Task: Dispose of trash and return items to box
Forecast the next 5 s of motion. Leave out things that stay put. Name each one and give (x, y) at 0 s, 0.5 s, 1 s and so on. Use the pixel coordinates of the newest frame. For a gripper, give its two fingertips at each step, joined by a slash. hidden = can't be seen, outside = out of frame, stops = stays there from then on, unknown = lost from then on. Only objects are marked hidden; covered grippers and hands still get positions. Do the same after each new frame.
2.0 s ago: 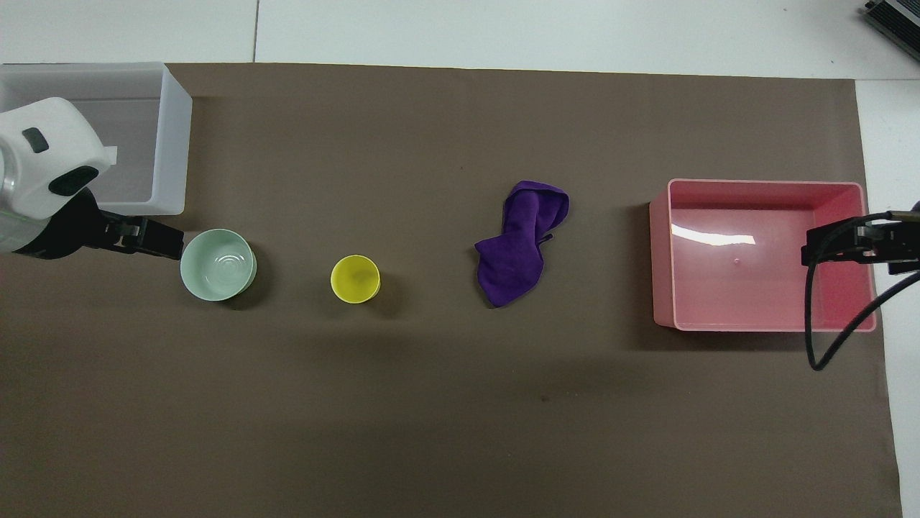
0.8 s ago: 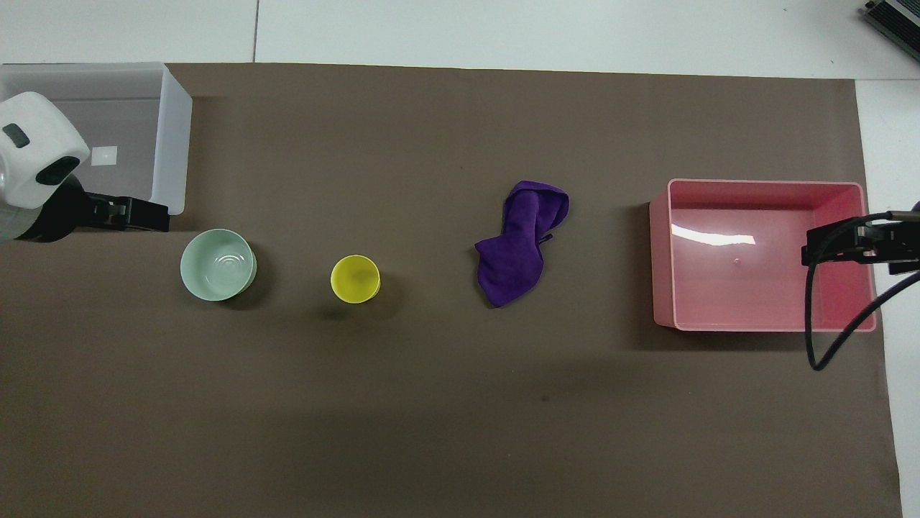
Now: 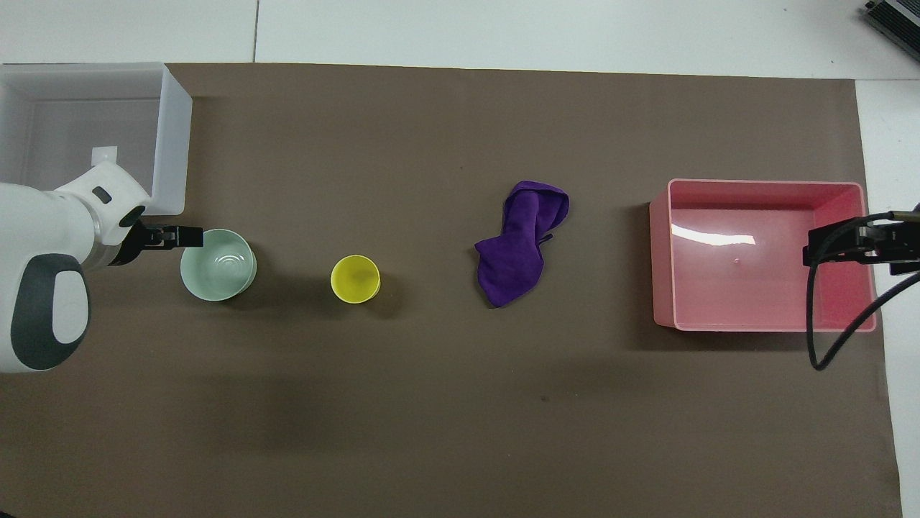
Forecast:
pale green bowl: (218, 265) (218, 265) (218, 265) (207, 230) (174, 180) (113, 127) (74, 98) (87, 109) (96, 126) (98, 141) (98, 141)
robot's left gripper: (198, 237)/(141, 238) (212, 244)/(161, 247) (205, 253)/(185, 254) (187, 239)/(185, 239) (148, 183)/(146, 183) (80, 133)/(79, 133) (38, 106)/(37, 107) (52, 119)/(50, 119) (65, 135)/(64, 136) (72, 140)/(53, 145) (85, 110)/(35, 111)
robot's right gripper: (893, 265)/(810, 256) (892, 265)/(809, 257) (896, 267)/(813, 258) (895, 268)/(813, 259) (873, 240)/(793, 232) (701, 204)/(635, 194) (605, 203)/(547, 192) (563, 211)/(510, 204) (543, 217)/(493, 210) (542, 225)/(497, 217) (523, 229)/(518, 228)

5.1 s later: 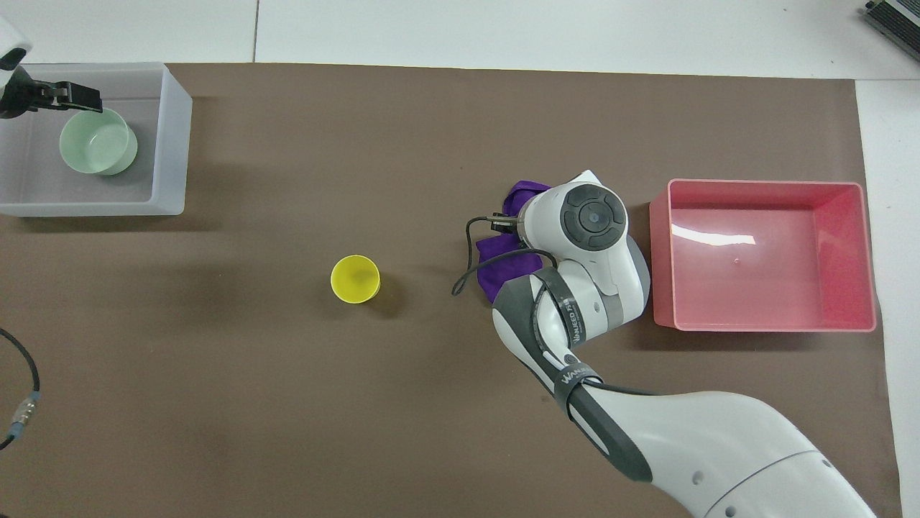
yellow cup: (355, 279) (355, 279) (355, 279) (355, 279) (355, 276) (354, 268) (283, 219) (170, 155) (73, 122) (62, 119) (66, 129)
purple cloth: (520, 243) (527, 237) (580, 220) (708, 224) (784, 230) (764, 240) (757, 251) (743, 259) (726, 263) stops
robot's left gripper: (95, 106)/(37, 106) (168, 144)/(106, 134) (275, 204)/(220, 189) (339, 250)/(287, 236) (362, 272)/(320, 262) (339, 263)/(337, 263) (268, 216)/(266, 216) (145, 147)/(143, 147) (31, 121)/(29, 121) (42, 121)/(40, 121) (41, 132)/(39, 132)
robot's right gripper: (522, 229)/(519, 228) (532, 222)/(528, 222) (599, 203)/(595, 202) (749, 197)/(744, 196) (829, 203)/(825, 203) (789, 218)/(785, 218) (781, 237)/(777, 236) (787, 243)/(761, 242) (806, 240)/(750, 236) (794, 225)/(735, 217) (786, 223)/(723, 213)

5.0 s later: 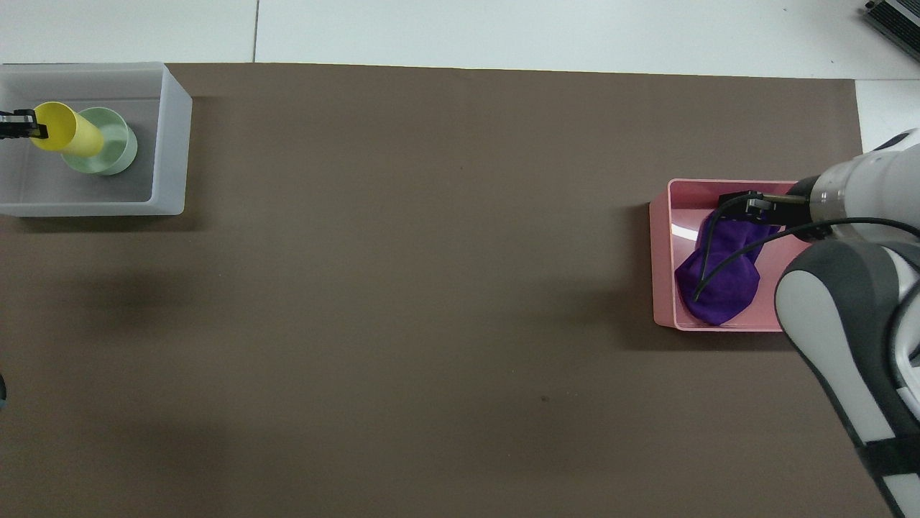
yellow cup: (66, 129) (80, 140) (84, 144) (85, 147) (85, 147) (85, 147) hidden (85, 147) stops
robot's left gripper: (41, 132)/(39, 132) (61, 144)/(59, 144) (68, 142)/(50, 144) (73, 127)/(18, 126) (122, 145)/(62, 133) (190, 179)/(127, 166) (228, 204)/(159, 189) (179, 206)/(99, 190) (184, 217)/(106, 202) (144, 213)/(64, 203) (140, 224)/(60, 215)
robot's right gripper: (787, 223)/(723, 213) (852, 225)/(777, 212) (900, 244)/(816, 229) (894, 247)/(811, 236) (893, 248)/(810, 241) stops

